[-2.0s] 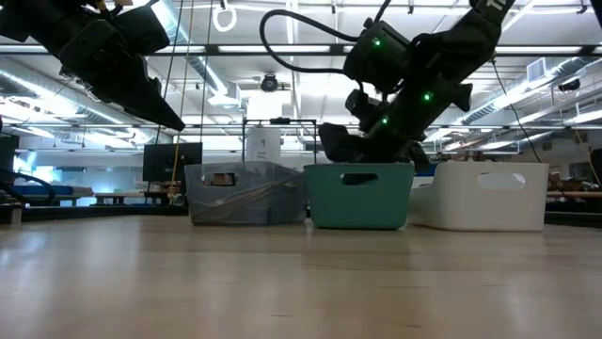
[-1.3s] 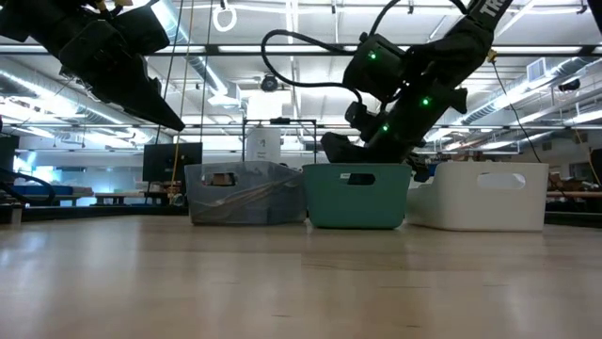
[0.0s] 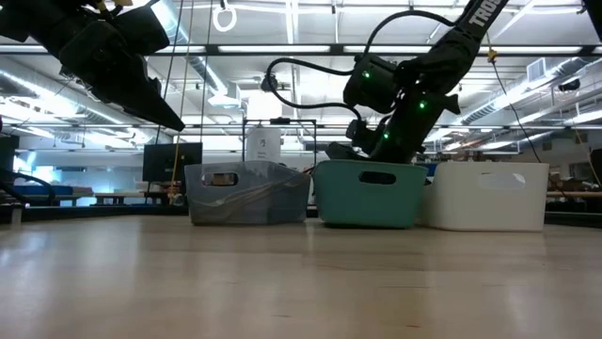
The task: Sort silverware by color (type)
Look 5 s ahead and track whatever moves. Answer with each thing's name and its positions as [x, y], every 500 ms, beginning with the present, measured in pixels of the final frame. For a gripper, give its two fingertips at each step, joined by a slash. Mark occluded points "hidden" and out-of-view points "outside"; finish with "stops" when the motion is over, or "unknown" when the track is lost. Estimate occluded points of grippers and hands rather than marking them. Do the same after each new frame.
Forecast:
robot's left gripper: [182, 128]/[178, 123] [182, 128]/[178, 123] [183, 128]/[178, 122] [184, 126]/[180, 121] [185, 109]/[180, 103] [174, 60]/[167, 50] [155, 22]/[146, 7] [142, 5]/outside [150, 22]/[142, 6] [159, 59]/[151, 43] [160, 87]/[153, 72]
robot's right gripper: [349, 215]/[360, 218] [344, 208]/[358, 210] [344, 196]/[359, 199] [347, 170]/[360, 175] [351, 100]/[360, 109] [381, 35]/[386, 48] outside/[411, 11] outside outside/[448, 13] [458, 21]/[455, 37] [465, 35]/[462, 51]

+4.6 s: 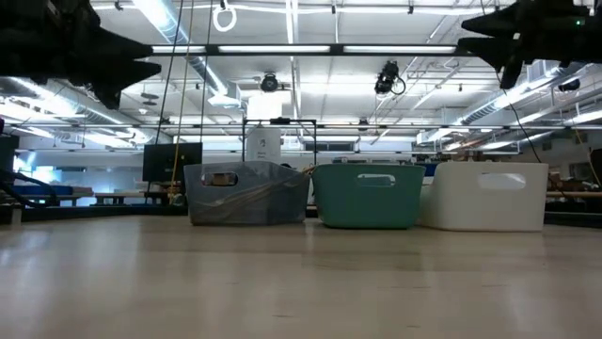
robot's left gripper: [159, 66]/[152, 50] [159, 88]/[153, 74] [158, 100]/[152, 88] stops
robot's right gripper: [459, 26]/[457, 42] [465, 38]/[461, 54] [458, 71]/[455, 85] stops

